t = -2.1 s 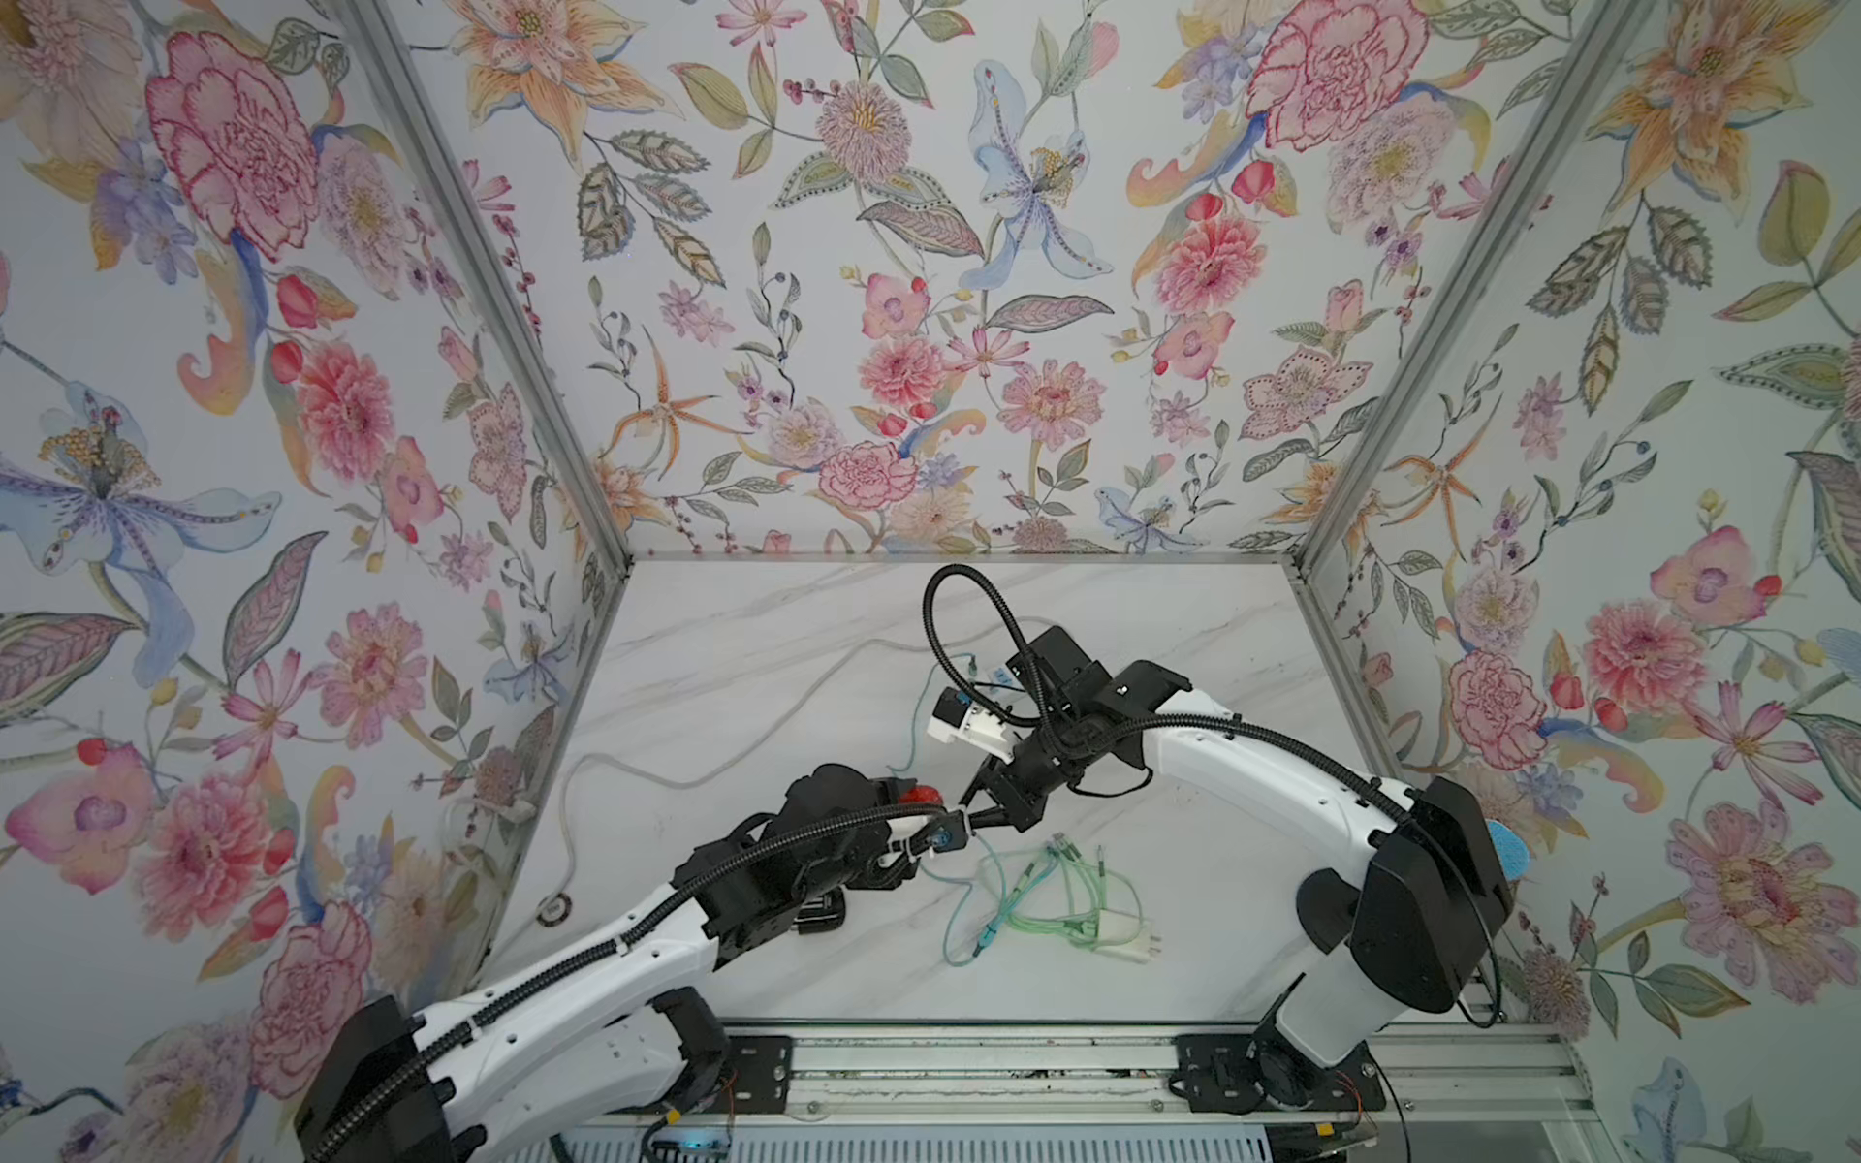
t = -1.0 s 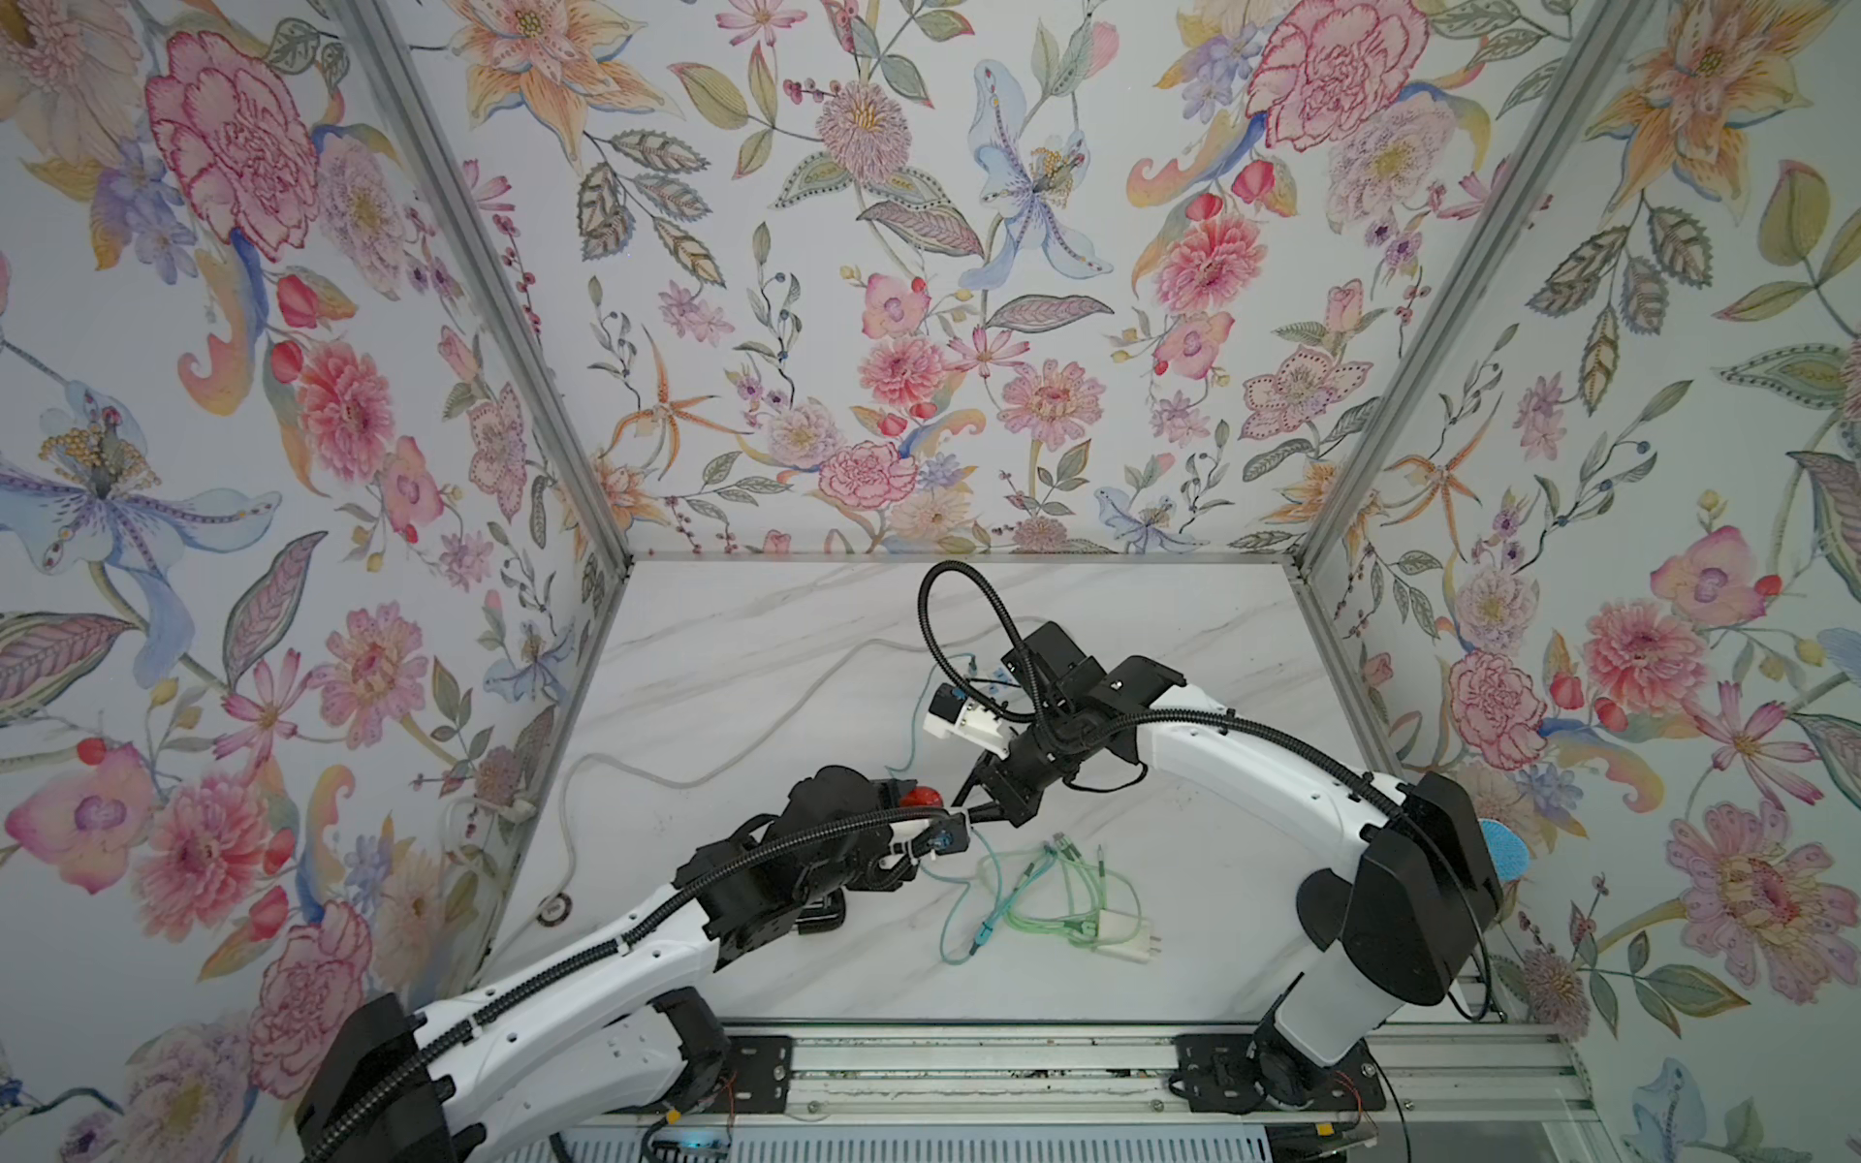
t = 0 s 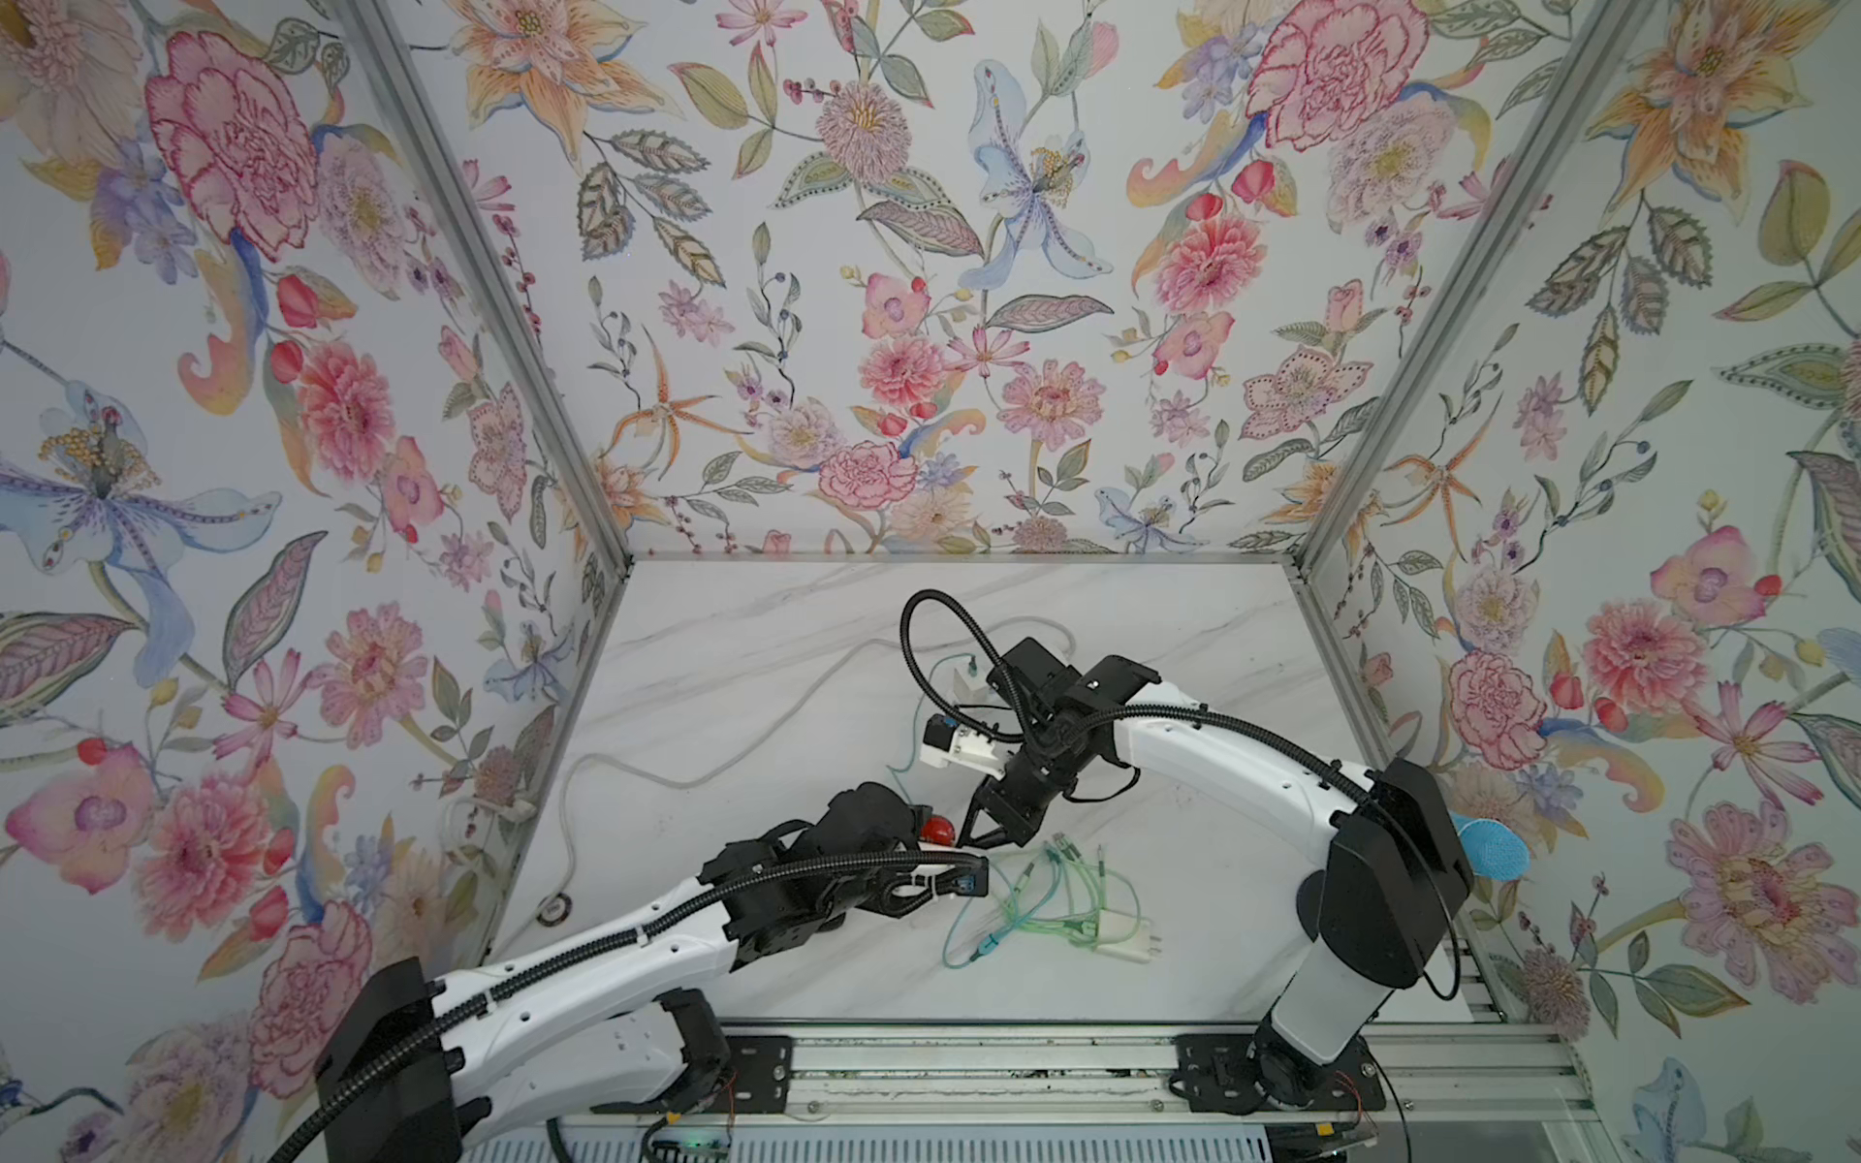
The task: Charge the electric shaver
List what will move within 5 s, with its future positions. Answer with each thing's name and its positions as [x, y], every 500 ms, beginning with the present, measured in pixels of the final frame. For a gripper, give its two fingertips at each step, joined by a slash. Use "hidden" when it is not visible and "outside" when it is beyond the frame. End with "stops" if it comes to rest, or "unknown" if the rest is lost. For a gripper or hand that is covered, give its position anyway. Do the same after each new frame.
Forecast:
red electric shaver: [930, 829] [939, 839] [945, 845] [950, 847] [955, 849] [977, 863] [966, 852] [968, 832] stops
robot's left gripper: [930, 817]/[934, 867] [936, 824]/[938, 874] [946, 830]/[947, 879] [954, 835]/[954, 884] [956, 836]/[960, 885] [975, 848]/[984, 898] [960, 839]/[977, 887] [964, 824]/[985, 870] stops
robot's right gripper: [961, 849]/[962, 848] [964, 855]/[965, 853] [973, 859]/[974, 858] [978, 860]/[979, 859] [983, 857]/[984, 856] [990, 819]/[994, 811] [1013, 782]/[1028, 765] [1006, 820]/[1016, 808] [1006, 829]/[1016, 817] [1007, 837]/[1010, 834] [1001, 837]/[1003, 835]

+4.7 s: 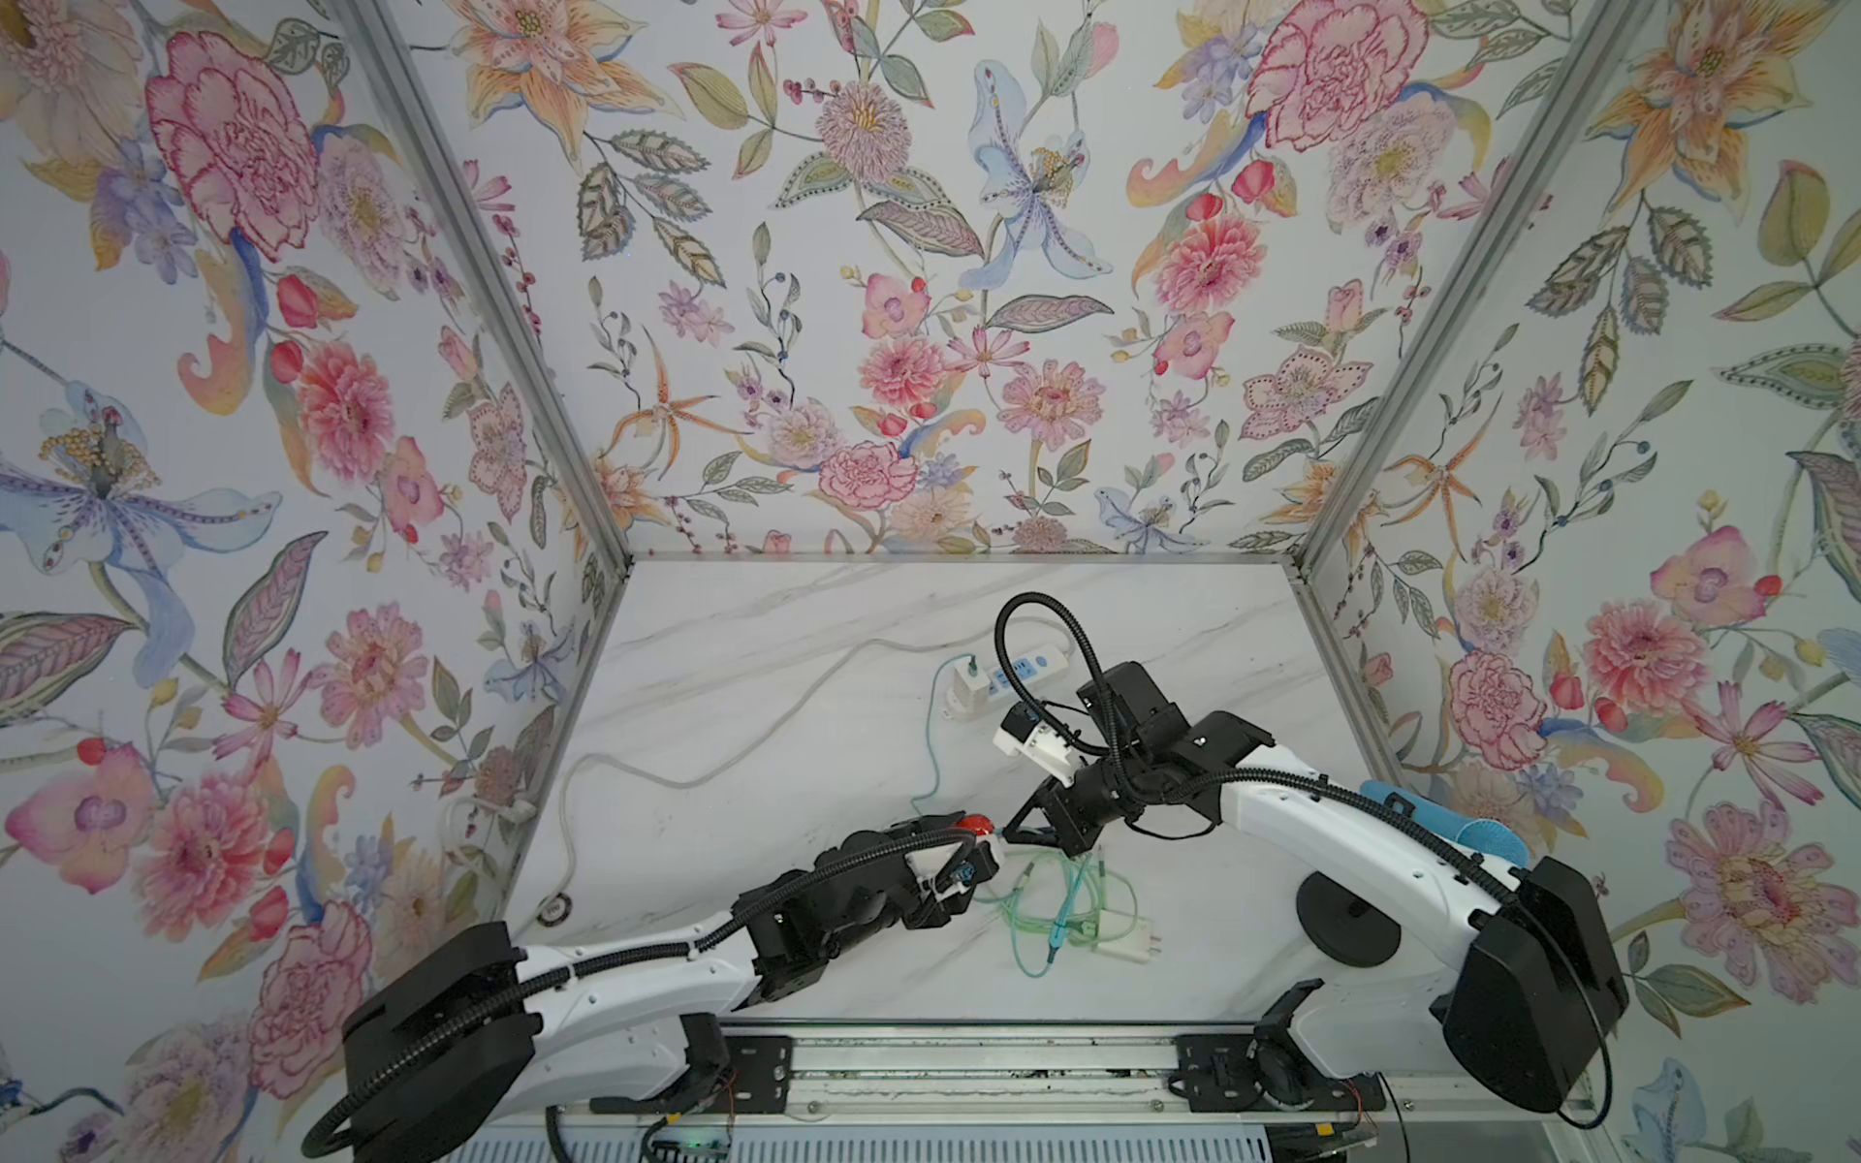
red electric shaver: [968, 832] [963, 826] [962, 827] [959, 833] [957, 834] [941, 809] [898, 770] hidden hidden hidden [785, 739]
teal charging cable: [995, 837] [992, 834] [991, 835] [987, 837] [983, 835] [981, 817] [971, 779] [875, 695] stops
robot's left gripper: [964, 820]/[986, 866] [957, 820]/[981, 864] [954, 822]/[977, 865] [950, 822]/[974, 864] [945, 825]/[969, 866] [956, 802]/[984, 843] [882, 733]/[921, 755] [742, 716]/[786, 712] [752, 728]/[792, 725] [762, 735]/[801, 735] [753, 667]/[808, 666]
robot's right gripper: [1006, 837]/[1008, 835] [997, 834]/[998, 832] [991, 836]/[993, 834] [985, 836]/[986, 835] [980, 838]/[981, 837] [997, 816]/[1008, 803] [1061, 753]/[1082, 738] [1068, 753]/[1091, 742] [1069, 758]/[1093, 749] [1079, 795]/[1112, 788] [1029, 909]/[1058, 883]

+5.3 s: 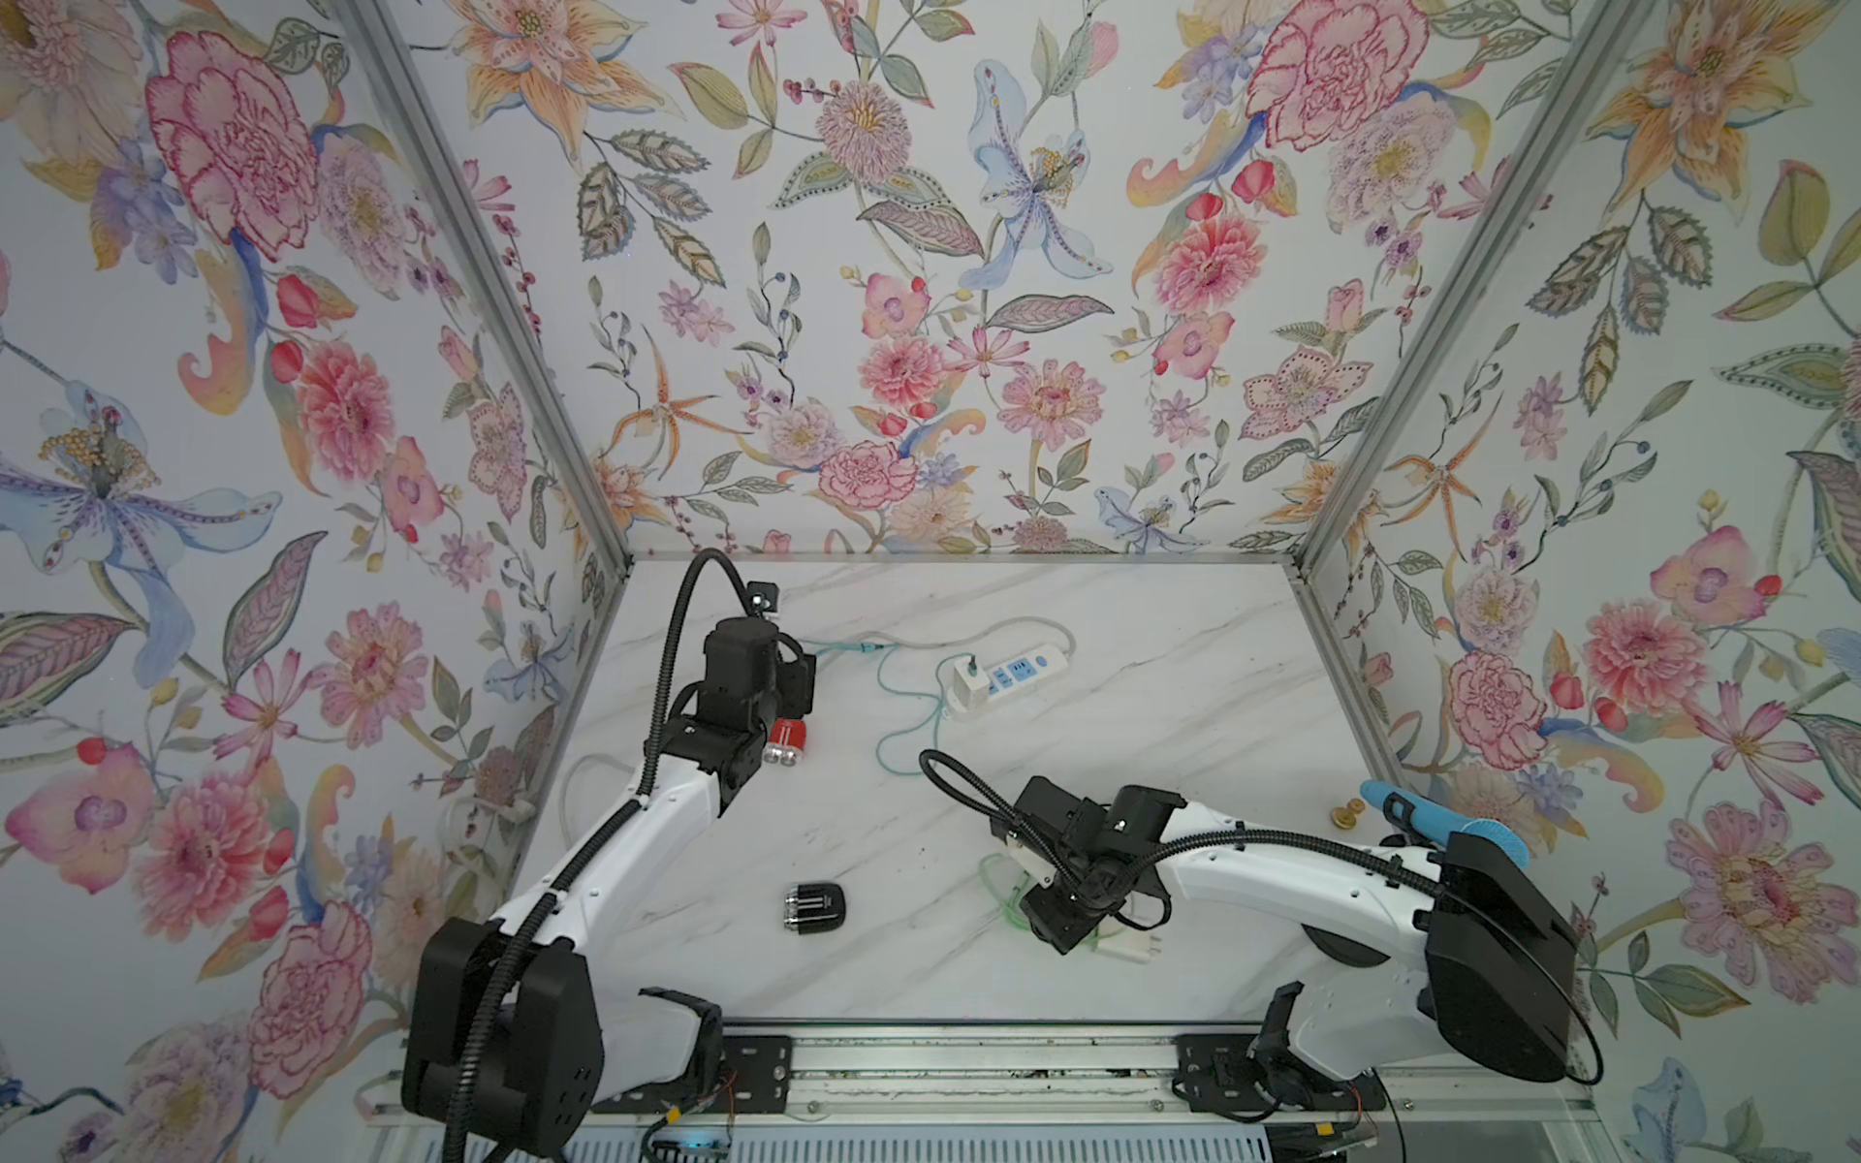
green charging cable: [1058, 893] [1056, 893] [1041, 884] [1014, 851] [1014, 844] [1015, 843] [1015, 843] [1018, 843] [1018, 835] [1015, 759] [1015, 739]
cream charger plug: [1128, 942] [1125, 948] [1053, 913] [1036, 837] [1062, 818] [1070, 814] [1070, 814] [1070, 806] [1065, 765] [1044, 654] [1006, 631]
robot's left gripper: [747, 657]/[804, 655] [746, 684]/[798, 680] [756, 681]/[806, 676] [786, 683]/[835, 683] [841, 693]/[886, 702] [846, 696]/[890, 704] [851, 699]/[894, 707] [850, 699]/[892, 708] [849, 703]/[891, 711] [846, 699]/[889, 708] [834, 696]/[878, 706]
robot's right gripper: [1038, 934]/[1064, 908] [1048, 923]/[1067, 906] [1017, 850]/[1019, 849] [1029, 778]/[1030, 776] [1055, 748]/[1057, 748] [1050, 755]/[1079, 747] [1049, 786]/[1091, 780] [1055, 808]/[1086, 804] [1060, 778]/[1090, 772] [1027, 649]/[1054, 644] [993, 637]/[1018, 631]

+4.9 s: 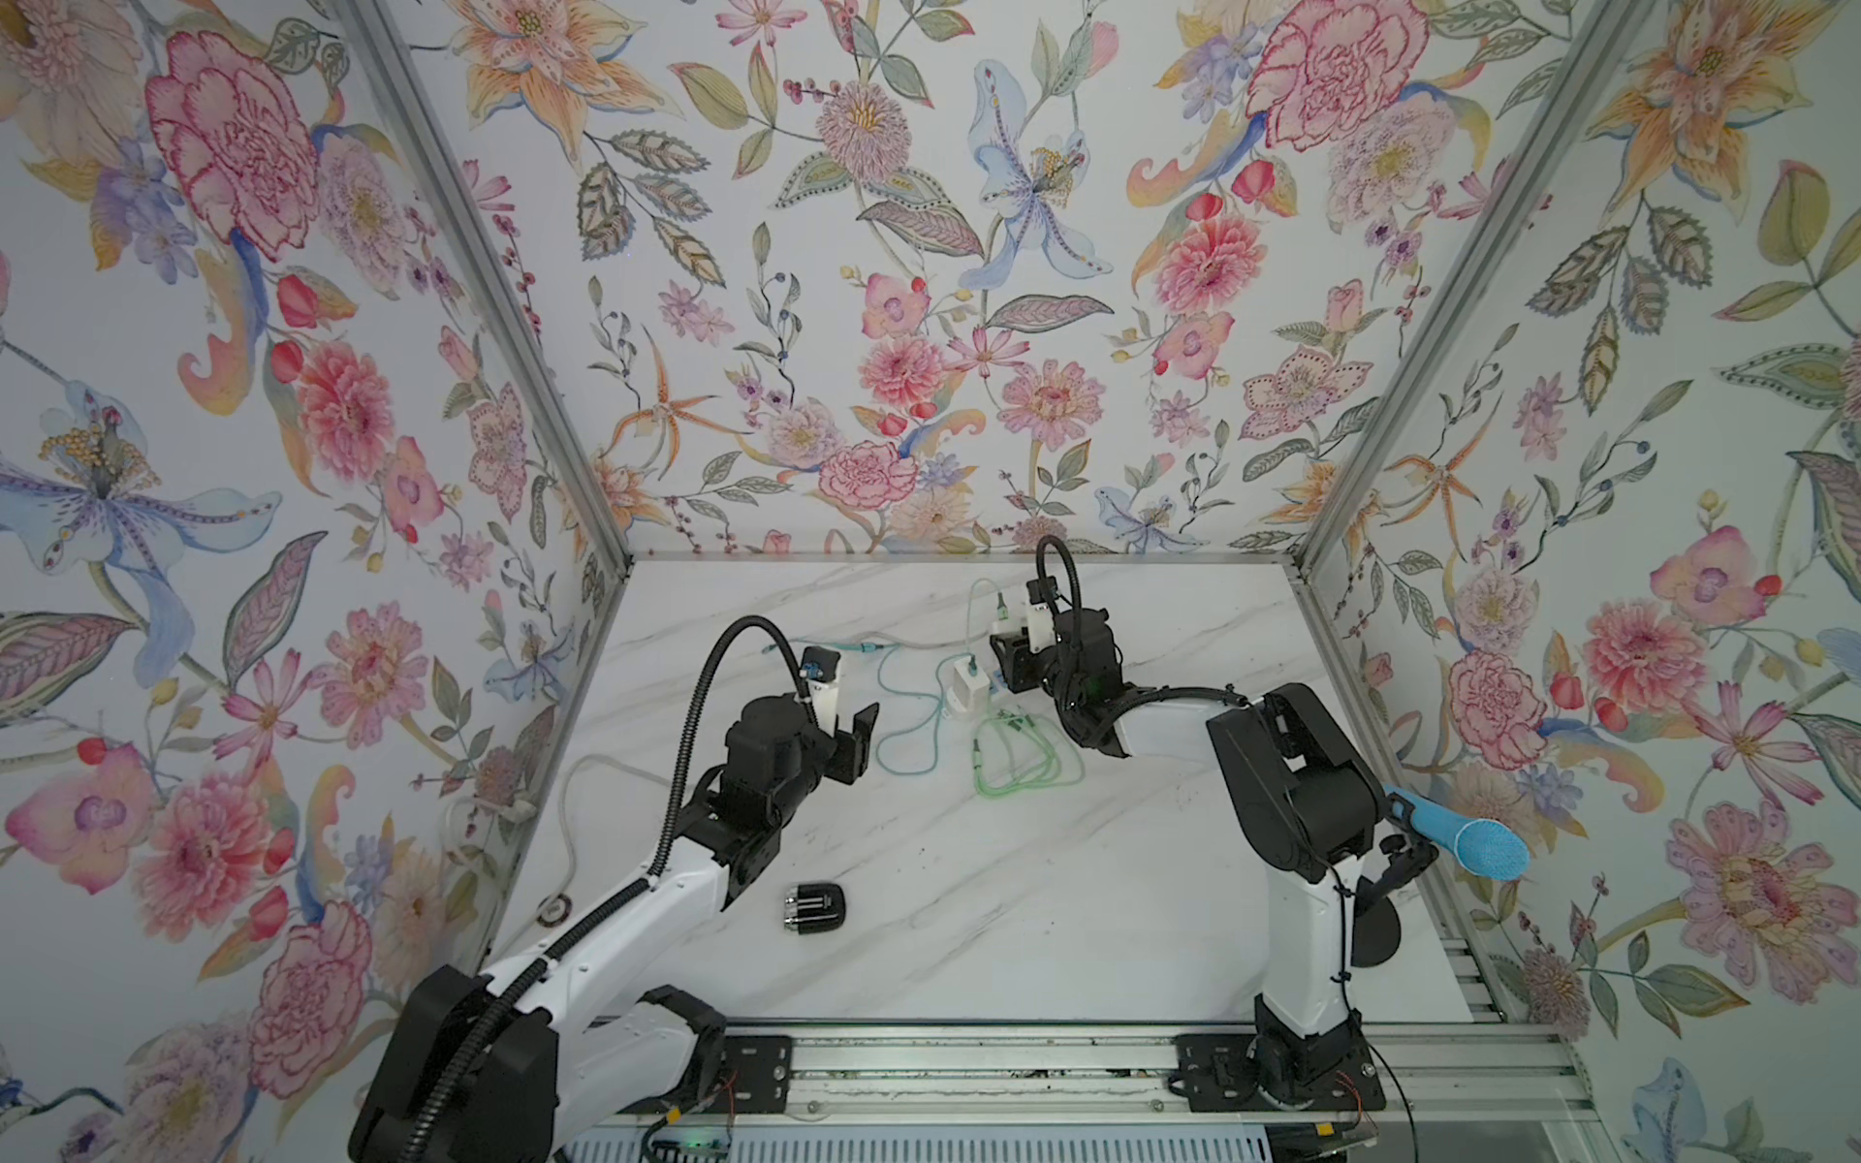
cream charger plug: [1006, 631] [1003, 631] [1000, 643] [1029, 669] [1061, 750] [1050, 759] [1040, 767] [1039, 769] [1036, 773] [1024, 789] [1011, 805]
robot's left gripper: [835, 697]/[879, 706] [832, 695]/[877, 704] [843, 700]/[886, 710] [880, 698]/[920, 714] [945, 705]/[979, 729] [980, 717]/[1009, 740] [1007, 720]/[1021, 730] [1021, 719]/[1022, 720] [1034, 720]/[1035, 721] [1037, 739]/[1038, 741] [1028, 758]/[1029, 760]
robot's right gripper: [994, 638]/[1019, 632] [990, 641]/[1013, 635] [989, 650]/[1010, 641] [1016, 675]/[1039, 659] [1045, 756]/[1073, 740] [1032, 770]/[1060, 752] [1022, 780]/[1050, 760] [1025, 778]/[1053, 759] [1056, 764]/[1090, 741] [1039, 796]/[1064, 766] [1028, 805]/[1047, 774]

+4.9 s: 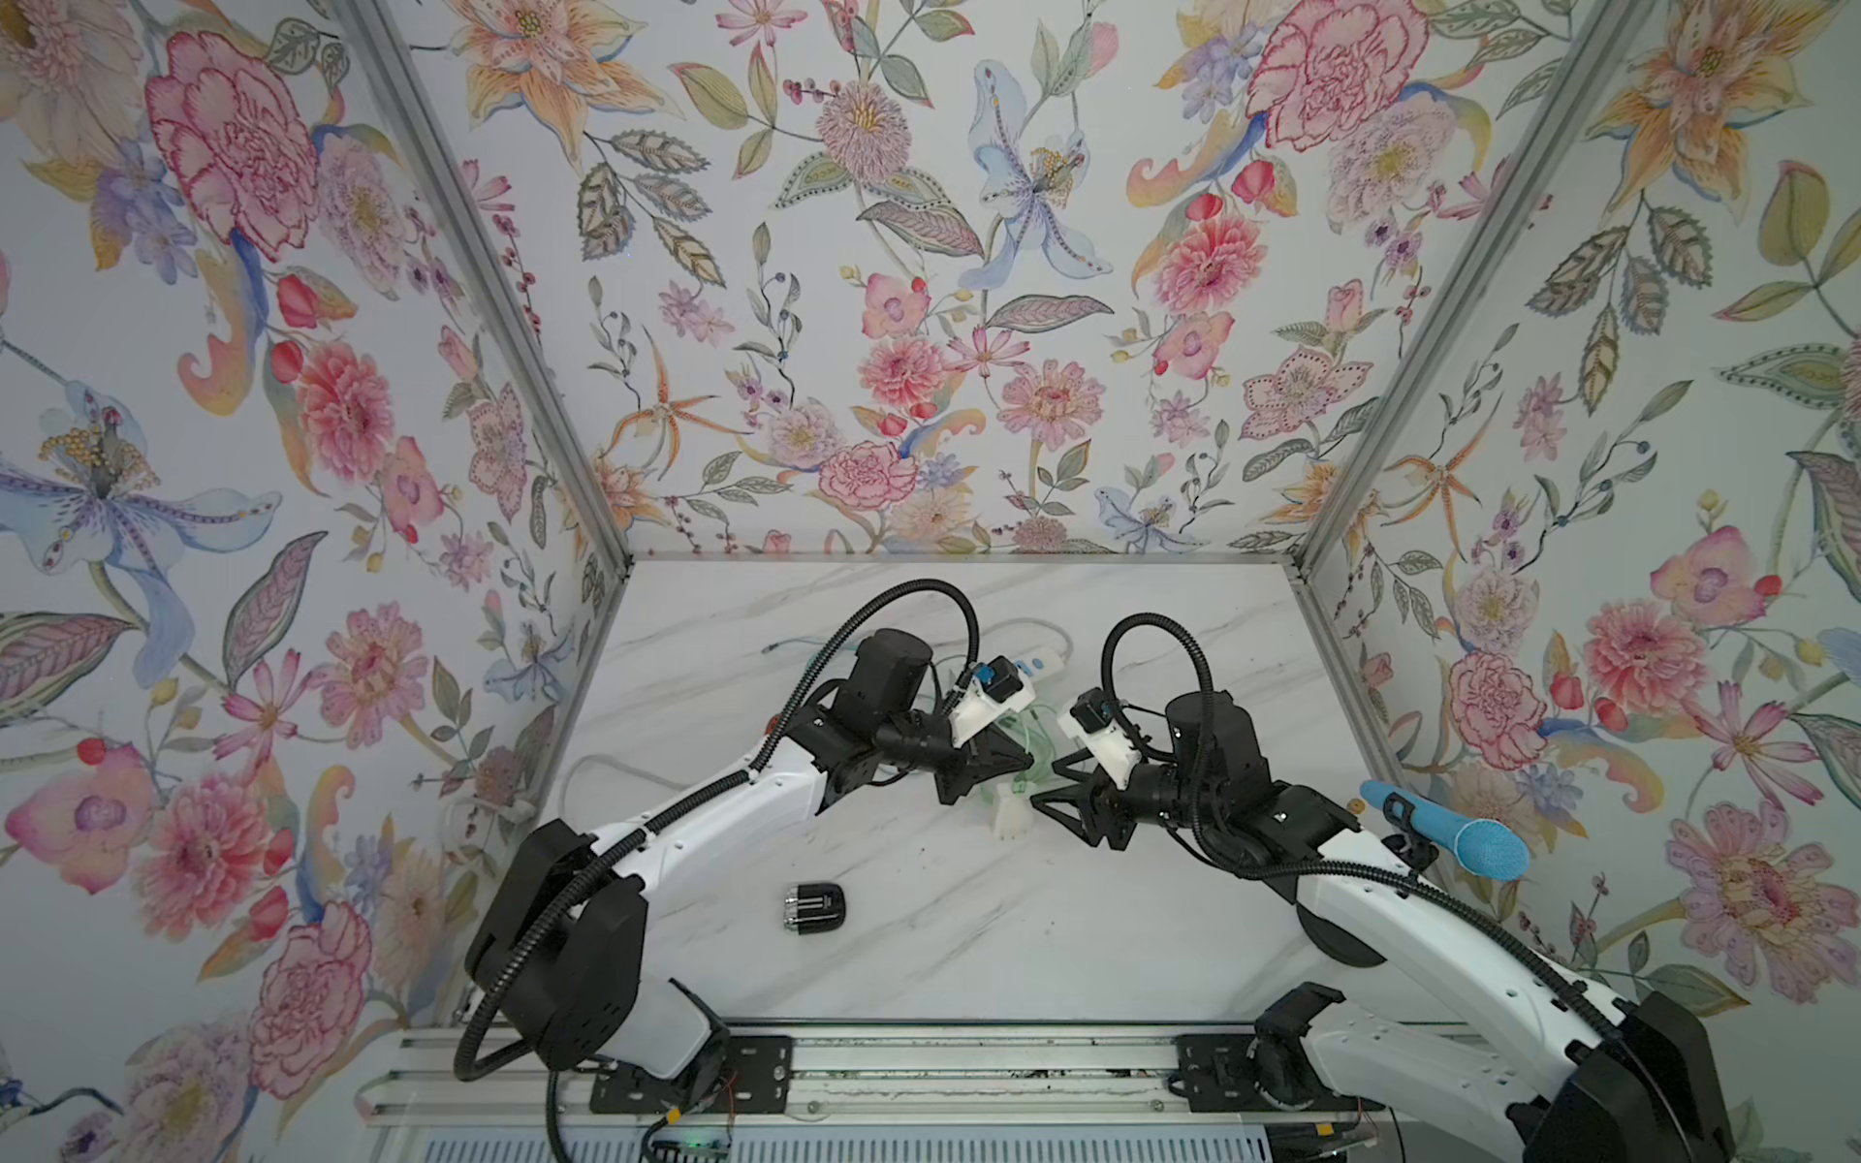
cream charger plug: [1012, 805] [1009, 803] [1006, 798] [1019, 777] [1060, 722] [1056, 673] [1014, 660] [999, 666] stops
robot's left gripper: [1029, 760]/[1030, 762] [1027, 754]/[1028, 755] [1030, 752]/[1031, 753] [1017, 724]/[1027, 748] [960, 697]/[980, 725] [936, 695]/[959, 721] [913, 696]/[938, 721] [901, 698]/[927, 721] [896, 697]/[923, 718] stops
robot's right gripper: [1033, 800]/[1053, 769] [1014, 816]/[1030, 784] [1004, 800]/[1010, 785] [1008, 791]/[1015, 777] [1065, 714]/[1080, 704] [1043, 674]/[1058, 668] [995, 665]/[1009, 660] [991, 651]/[1005, 645] [993, 655]/[1008, 649] [994, 661]/[1009, 655] [990, 670]/[1005, 665]

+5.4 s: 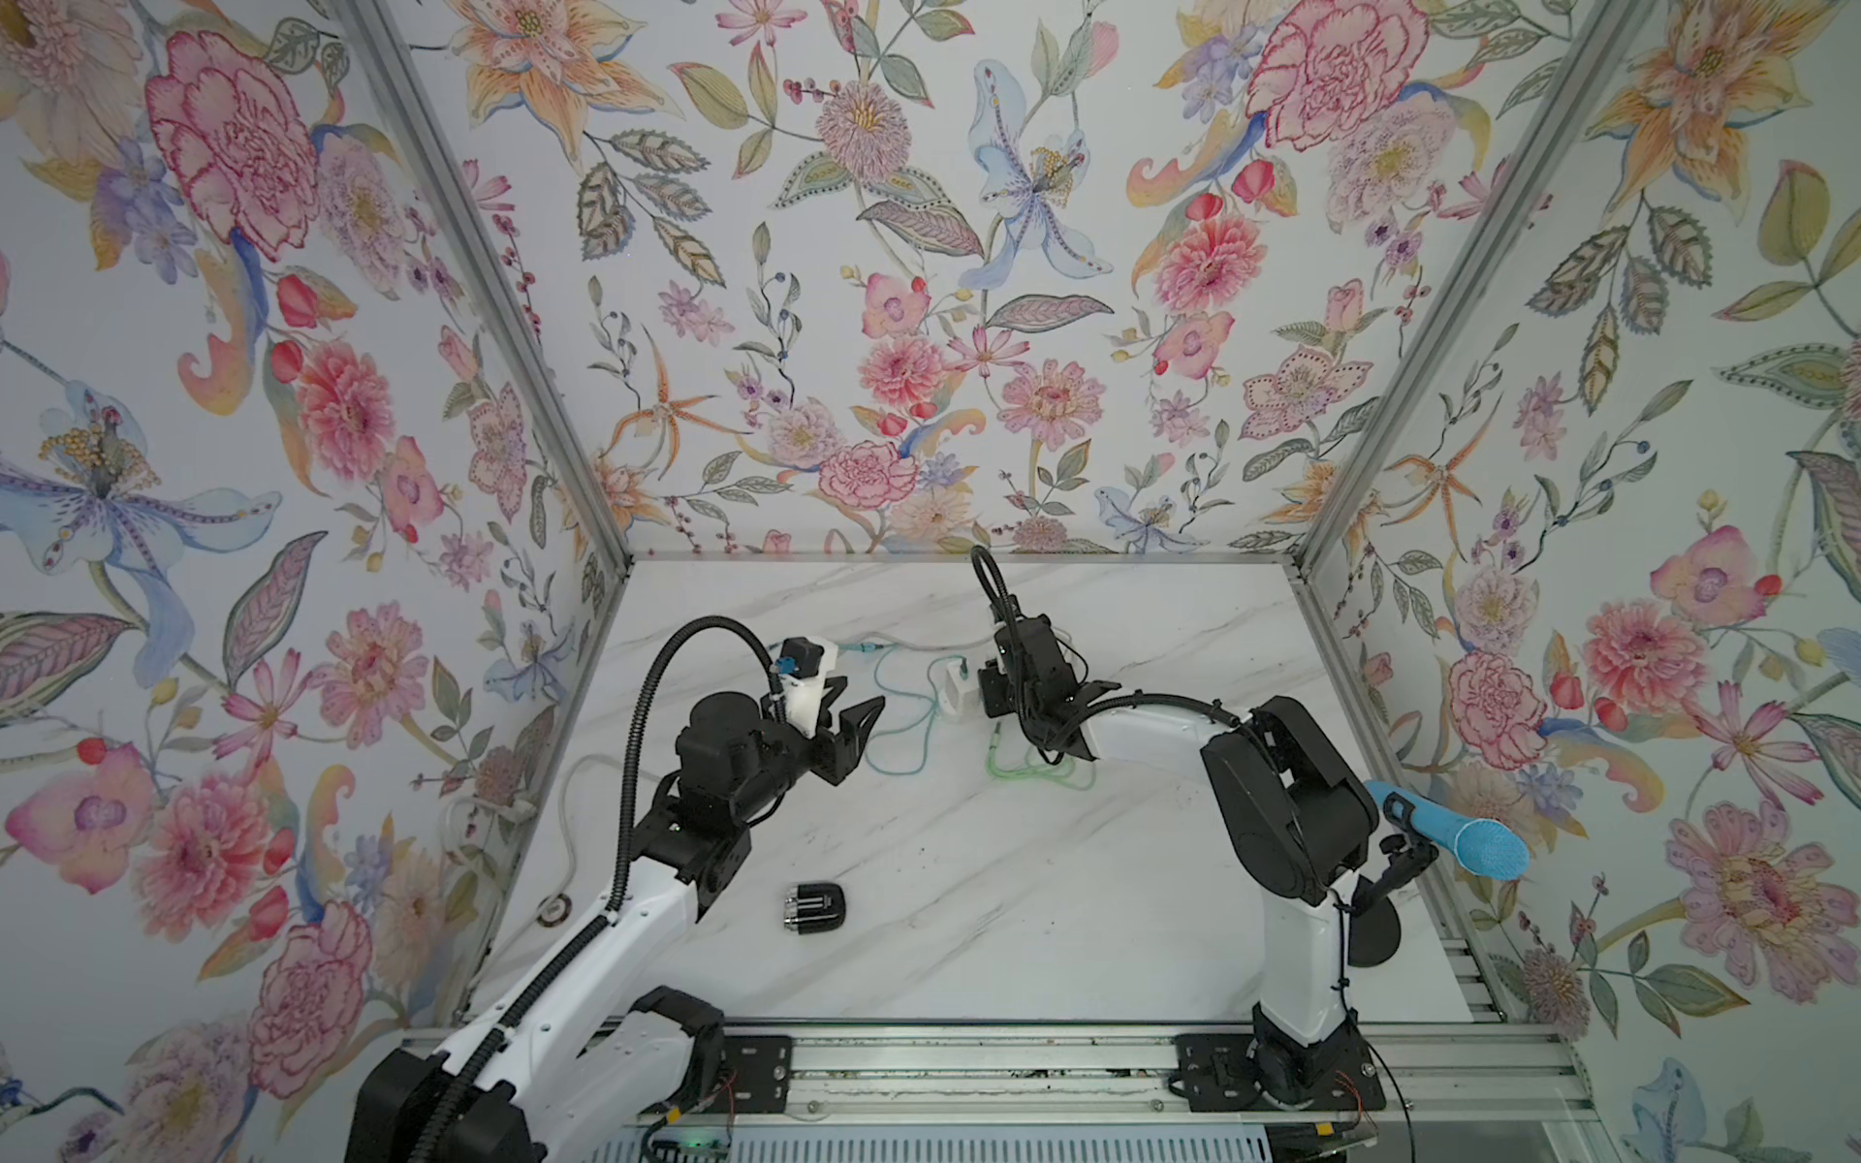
green charging cable: [1035, 741] [1035, 741] [1035, 741] [1033, 741] [1032, 741] [1032, 747] [1027, 764] [1018, 788] stops
robot's left gripper: [849, 685]/[883, 700] [836, 681]/[872, 694] [833, 682]/[871, 694] [837, 684]/[875, 695] [837, 684]/[875, 695] [850, 689]/[883, 701] [941, 735]/[963, 755] [972, 750]/[987, 768] [986, 757]/[992, 764] stops
robot's right gripper: [991, 669]/[1006, 665] [974, 688]/[1003, 677] [1022, 748]/[1050, 737] [1063, 752]/[1085, 749] [1061, 743]/[1067, 743] [1062, 730]/[1063, 729] [1028, 763]/[1029, 762] [1012, 788]/[1013, 786] [997, 790]/[998, 789] [1002, 785]/[1003, 784] [1010, 777]/[1011, 776]

